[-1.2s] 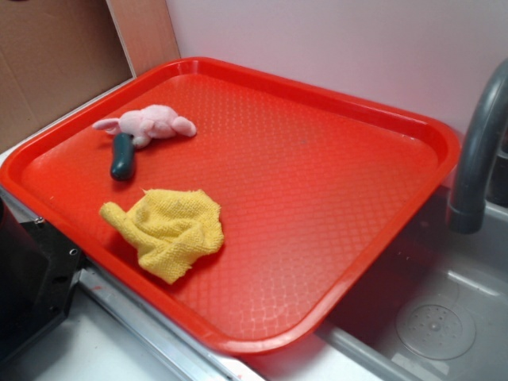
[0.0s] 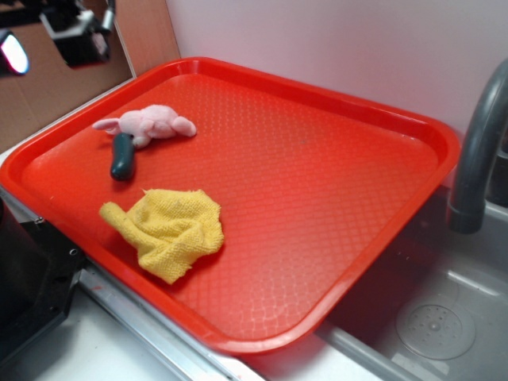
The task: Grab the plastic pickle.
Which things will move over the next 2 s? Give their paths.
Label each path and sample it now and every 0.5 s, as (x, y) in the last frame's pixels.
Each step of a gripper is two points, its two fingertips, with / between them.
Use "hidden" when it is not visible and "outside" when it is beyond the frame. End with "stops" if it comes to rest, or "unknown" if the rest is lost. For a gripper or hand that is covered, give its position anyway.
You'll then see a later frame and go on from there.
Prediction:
dark green plastic pickle: (122, 156) (122, 156) (122, 156) (117, 159) (103, 134)
robot's right gripper: (24, 76)/(91, 66) (61, 130)/(121, 118) (89, 160)/(145, 147) (106, 166)/(147, 157) (104, 139)/(136, 139)

